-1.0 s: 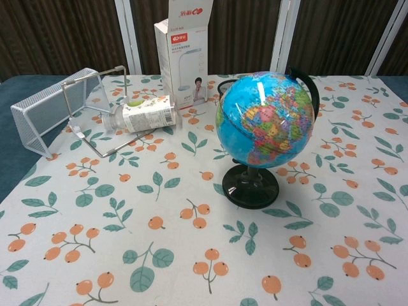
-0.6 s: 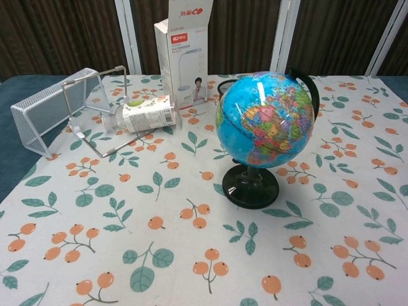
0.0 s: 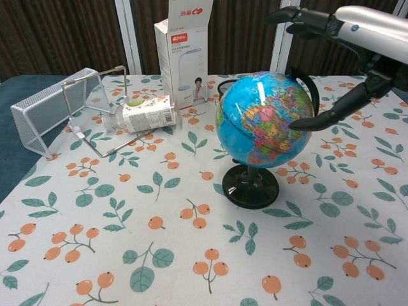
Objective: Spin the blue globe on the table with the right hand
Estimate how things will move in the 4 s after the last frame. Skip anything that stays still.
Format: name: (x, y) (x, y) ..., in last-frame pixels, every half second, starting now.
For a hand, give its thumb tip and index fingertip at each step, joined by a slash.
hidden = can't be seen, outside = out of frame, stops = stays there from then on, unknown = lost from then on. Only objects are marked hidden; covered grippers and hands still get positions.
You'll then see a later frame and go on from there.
right robot hand: (290, 126)/(267, 20) (270, 130)/(246, 29) (290, 128)/(270, 35) (307, 127)/(288, 43) (330, 142)/(302, 45) (295, 131)/(272, 26) (286, 128)/(265, 31) (300, 127)/(280, 39) (309, 127)/(290, 46)

